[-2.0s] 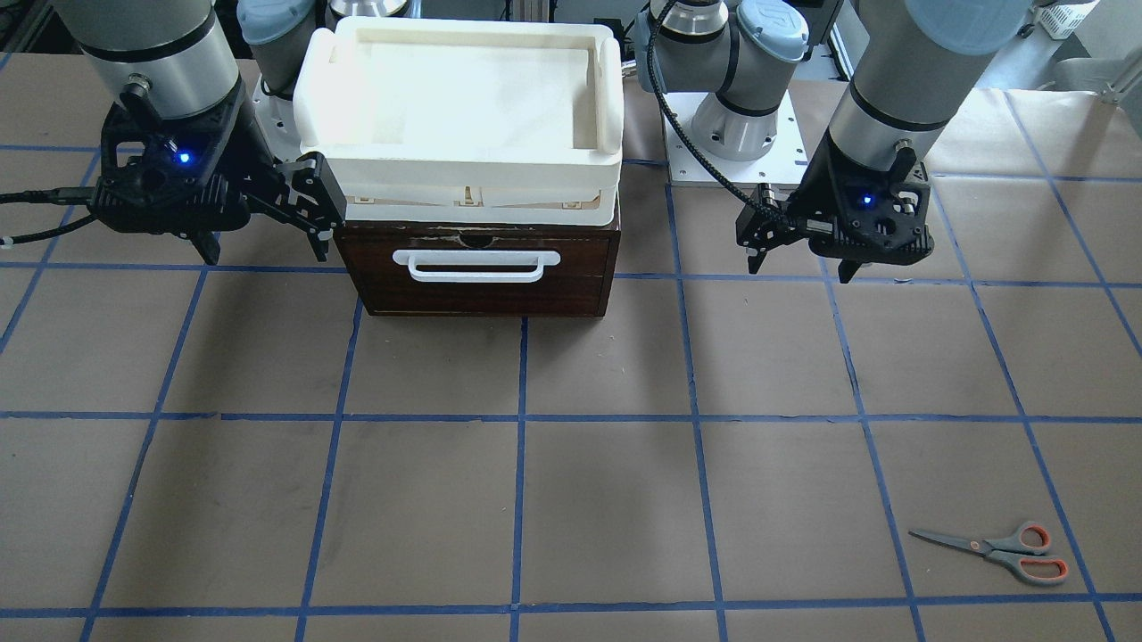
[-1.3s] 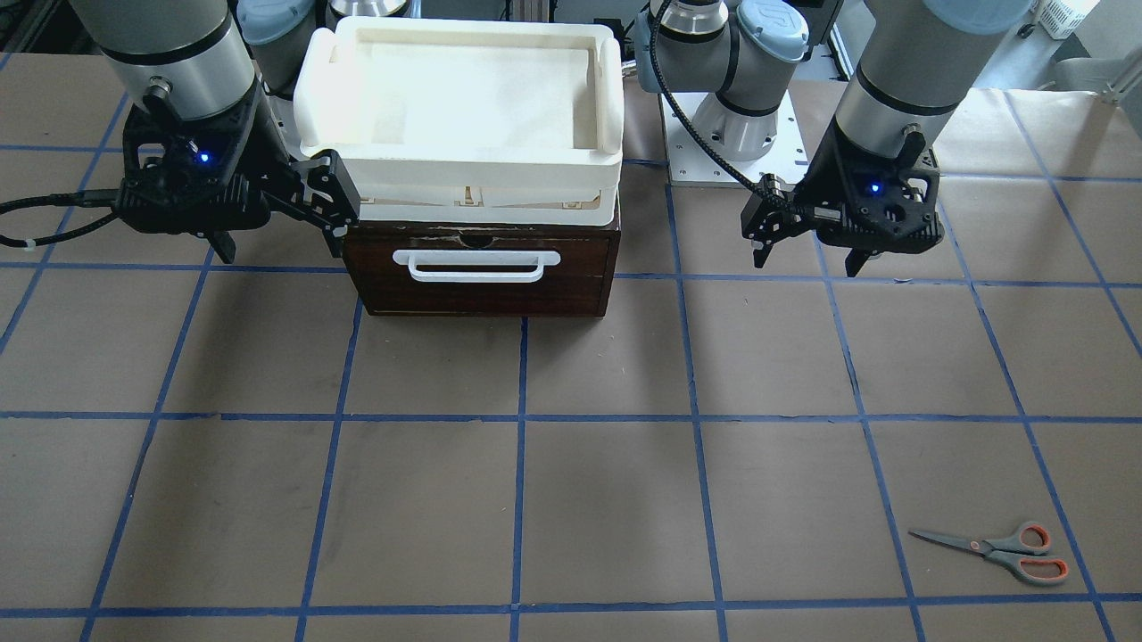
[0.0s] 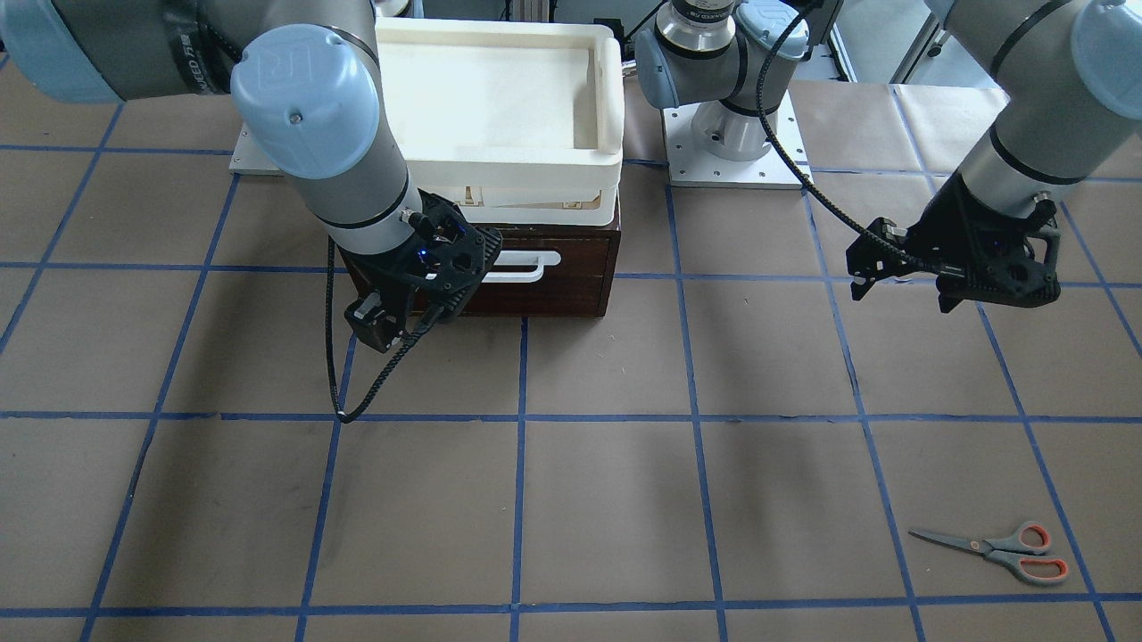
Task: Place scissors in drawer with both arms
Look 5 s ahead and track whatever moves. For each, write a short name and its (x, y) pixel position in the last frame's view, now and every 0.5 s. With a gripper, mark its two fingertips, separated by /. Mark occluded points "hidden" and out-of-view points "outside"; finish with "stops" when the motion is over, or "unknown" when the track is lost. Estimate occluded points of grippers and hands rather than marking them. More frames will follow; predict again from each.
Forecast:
robot's left gripper: (933, 308)/(854, 297) (965, 374)/(889, 342) (994, 435)/(927, 388) (1014, 494)/(962, 433) (1019, 539)/(983, 472) (1009, 564)/(982, 497) (992, 576)/(969, 513) (995, 574)/(975, 520) (989, 566)/(975, 525) (997, 559)/(989, 534) (1005, 547)/(997, 522)
robot's right gripper: (452, 271)/(405, 336) (442, 281)/(422, 353) (458, 275)/(450, 345) (468, 269)/(465, 337) (469, 263)/(467, 331) (472, 266)/(470, 333) (473, 269)/(472, 336) (474, 275)/(473, 343) (475, 285)/(475, 352) (480, 304)/(480, 370) (486, 320)/(487, 388)

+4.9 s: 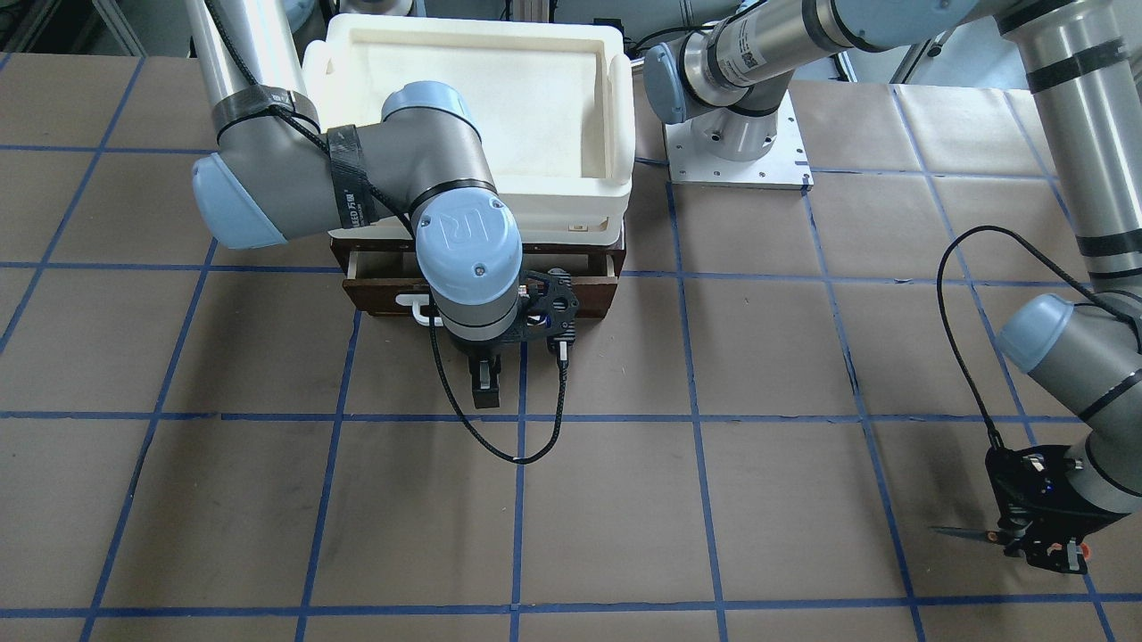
grey and orange scissors: (1021, 544) (1008, 512) (996, 480) (984, 448) (977, 445) (970, 444) (963, 442) (888, 434) (821, 420) (733, 391) (619, 348)
wooden drawer with white handle: (478, 268) (479, 277) (479, 286) (480, 295) (479, 304) (479, 313) (478, 322) stops
robot's left gripper: (1006, 553)/(998, 529) (1004, 506)/(996, 480) (982, 467)/(974, 440) (976, 459)/(967, 432) (975, 458)/(967, 431) (973, 458)/(965, 431) (962, 457)/(954, 430) (889, 449)/(883, 421) (788, 427)/(785, 399) (684, 393)/(685, 367) (598, 358)/(603, 333)
robot's right gripper: (485, 318)/(487, 386) (487, 330)/(489, 397) (489, 364)/(491, 434) (489, 378)/(490, 449) (487, 403)/(487, 477) (487, 425)/(484, 501) (484, 419)/(480, 496) (444, 371)/(428, 454) (354, 298)/(294, 378) (321, 280)/(224, 336) (332, 257)/(227, 291)

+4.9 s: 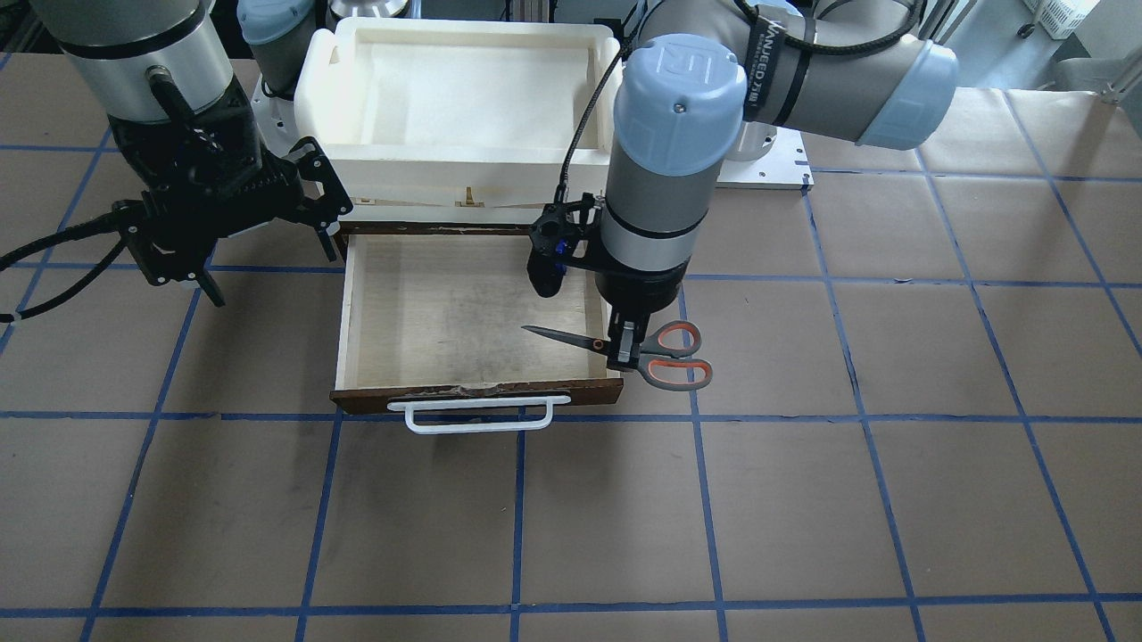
grey and orange scissors: (630, 351) (586, 337) (553, 331) (540, 339) (527, 348) stops
robot's left gripper: (617, 366)/(621, 340) (554, 343)/(560, 319) (526, 330)/(534, 307) (514, 325)/(522, 302) (496, 344)/(513, 295) (519, 343)/(512, 290) (617, 342)/(568, 286) (777, 339)/(689, 299) (858, 331)/(765, 316) (872, 306)/(784, 297) (860, 275)/(775, 272)
robot's right gripper: (329, 260)/(226, 299) (332, 252)/(226, 273) (332, 244)/(227, 259) (323, 245)/(217, 259) (323, 244)/(218, 259) stops

